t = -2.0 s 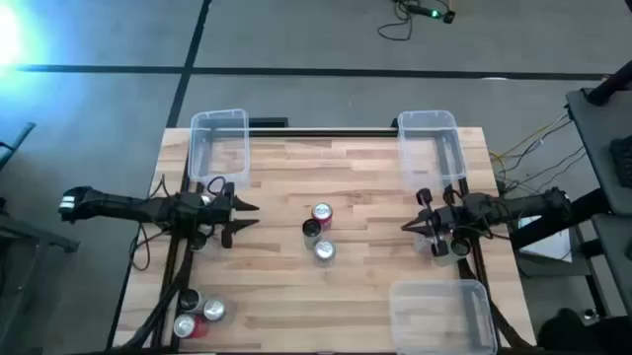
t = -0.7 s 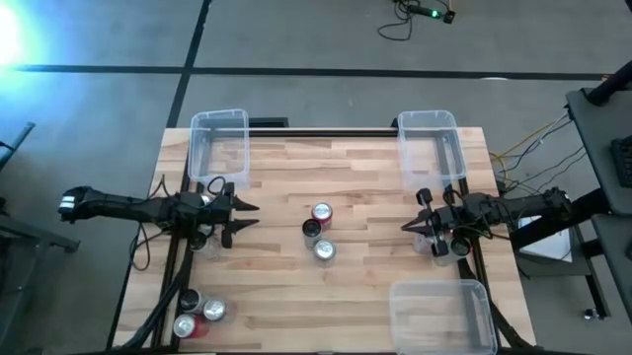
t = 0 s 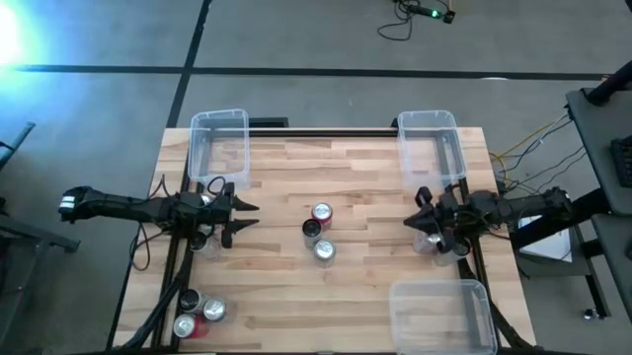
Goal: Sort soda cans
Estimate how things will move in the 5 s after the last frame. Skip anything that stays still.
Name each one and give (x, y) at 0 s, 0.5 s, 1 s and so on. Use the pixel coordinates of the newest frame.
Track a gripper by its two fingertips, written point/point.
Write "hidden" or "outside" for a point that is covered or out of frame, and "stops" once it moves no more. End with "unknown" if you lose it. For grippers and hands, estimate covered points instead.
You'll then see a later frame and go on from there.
clear plastic bin: (219, 150) (219, 150) (219, 150) (219, 150) (219, 150) (219, 150) (219, 150) (219, 150) (220, 150) (236, 153) (253, 156)
robot's left gripper: (260, 211)/(260, 221) (260, 211)/(260, 221) (260, 211)/(260, 221) (260, 209)/(260, 219) (261, 209)/(261, 218) (256, 183)/(259, 191) (222, 163)/(231, 175) (218, 167)/(223, 180) (225, 178)/(227, 187) (243, 184)/(243, 184) (271, 191)/(271, 192)
robot's right gripper: (402, 224)/(402, 224) (380, 230)/(379, 223) (342, 247)/(339, 227) (326, 263)/(329, 239) (319, 262)/(326, 238) (346, 230)/(355, 206) (352, 225)/(358, 199) (361, 228)/(366, 203) (362, 226)/(367, 202) (366, 213)/(370, 194) (376, 196)/(383, 173)

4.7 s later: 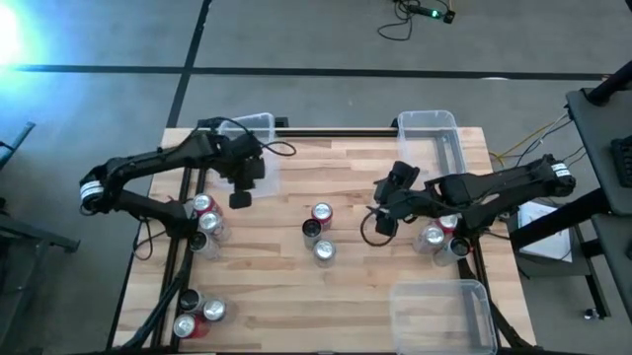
clear plastic bin: (246, 155) (258, 157) (270, 159) (273, 160) (270, 161) stops
clear plastic bin: (432, 151) (431, 151) (431, 151) (425, 151) (415, 152) (405, 153) (376, 156) (350, 158) (329, 160) stops
robot's left gripper: (255, 187)/(255, 187) (279, 192)/(279, 193) (278, 191)/(278, 198) (276, 194)/(276, 195) (272, 196)/(272, 202) (273, 195)/(272, 203) (270, 200)/(269, 206) (263, 194)/(261, 201) (268, 190)/(267, 198) (260, 189)/(258, 197) (263, 179)/(263, 187)
robot's right gripper: (367, 206)/(373, 185) (398, 184)/(405, 162) (419, 178)/(425, 158) (419, 187)/(422, 170) (416, 182)/(417, 177) (397, 179)/(398, 178) (346, 185)/(346, 184) (316, 192)/(317, 189) (314, 188)/(318, 175) (367, 172)/(373, 155) (365, 187)/(367, 173)

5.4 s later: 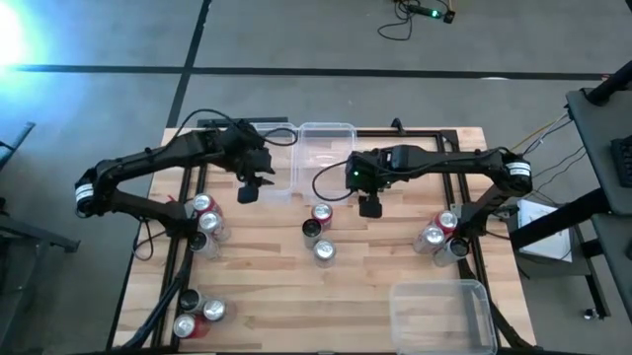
clear plastic bin: (442, 318) (442, 318) (442, 318) (442, 318) (442, 318) (442, 318) (442, 318) (442, 319) (439, 313) (434, 303) (413, 267)
robot's left gripper: (275, 175)/(274, 183) (270, 183)/(270, 191) (262, 184)/(262, 191) (266, 182)/(265, 189) (283, 199)/(280, 207) (281, 234)/(276, 243) (280, 237)/(276, 246) (277, 239)/(272, 248) (275, 240)/(270, 249) (274, 240)/(269, 248) (266, 232)/(261, 241)
robot's right gripper: (359, 199)/(360, 184) (346, 188)/(348, 172) (348, 190)/(350, 174) (345, 185)/(347, 167) (360, 244)/(368, 226) (370, 296)/(383, 281) (379, 328)/(397, 317) (384, 328)/(397, 322) (386, 325)/(402, 319) (388, 328)/(389, 328) (362, 331)/(362, 331)

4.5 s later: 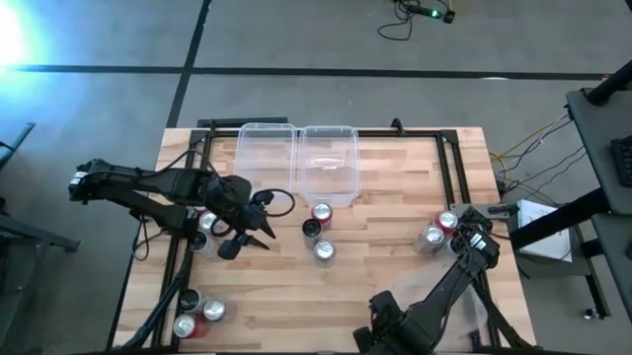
clear plastic bin: (434, 303) (413, 267) (391, 232) (383, 192) (394, 146) (418, 152) (403, 169) (396, 168) (390, 166) stops
robot's left gripper: (274, 240)/(269, 248) (266, 232)/(261, 241) (262, 229)/(257, 238) (273, 229)/(268, 238) (271, 219)/(267, 228) (271, 212)/(269, 221) (276, 206)/(274, 215) stops
robot's right gripper: (388, 328)/(389, 328) (362, 331)/(362, 331) (373, 289)/(373, 289) (401, 206)/(401, 205) (402, 188)/(402, 187) (418, 187)/(418, 187) (404, 197)/(404, 197) (398, 200)/(398, 196) (396, 200)/(396, 196) (392, 198)/(392, 197) (388, 203)/(388, 202)

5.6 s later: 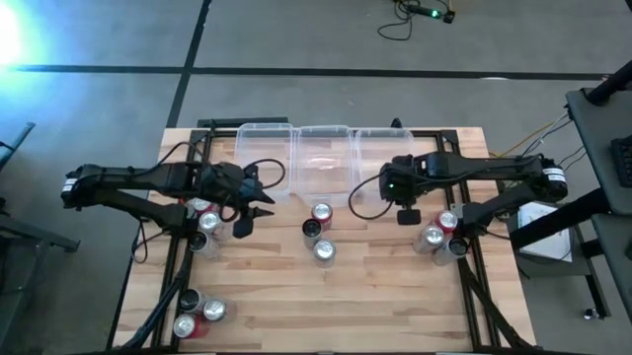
robot's left gripper: (275, 204)/(274, 212) (274, 200)/(274, 208) (276, 195)/(276, 203) (279, 190)/(279, 198) (275, 188)/(275, 196) (269, 197)/(269, 201) stops
robot's right gripper: (394, 196)/(394, 195) (394, 199)/(394, 197) (390, 198)/(390, 196) (386, 198)/(386, 188) (361, 195)/(361, 183) (342, 203)/(342, 193) (334, 202)/(334, 196) (331, 198)/(331, 196) stops

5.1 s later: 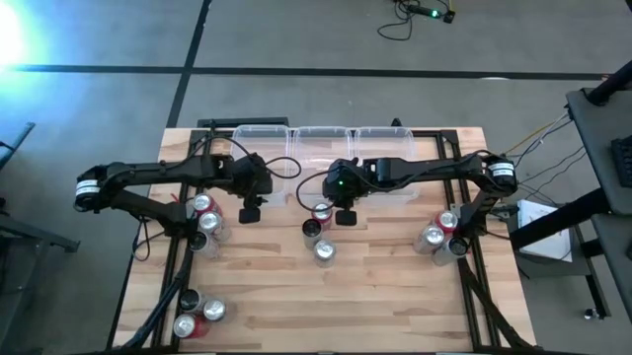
silver soda can: (429, 240) (429, 240) (429, 240) (429, 240) (429, 240) (429, 240) hidden hidden hidden (386, 247) (363, 185)
robot's left gripper: (267, 195)/(267, 201) (269, 194)/(269, 203) (273, 192)/(272, 203) (293, 215)/(287, 227) (306, 235)/(301, 247) (314, 238)/(309, 250) (317, 234)/(313, 247) (318, 233)/(314, 246) (316, 236)/(312, 249) (310, 234)/(305, 247) (310, 233)/(305, 246)
robot's right gripper: (329, 200)/(329, 197) (330, 199)/(330, 191) (347, 196)/(349, 179) (394, 234)/(397, 210) (418, 249)/(422, 224) (426, 246)/(429, 221) (432, 251)/(433, 227) (426, 254)/(426, 235) (420, 258)/(420, 238) (390, 262)/(386, 240) (380, 175)/(382, 155)

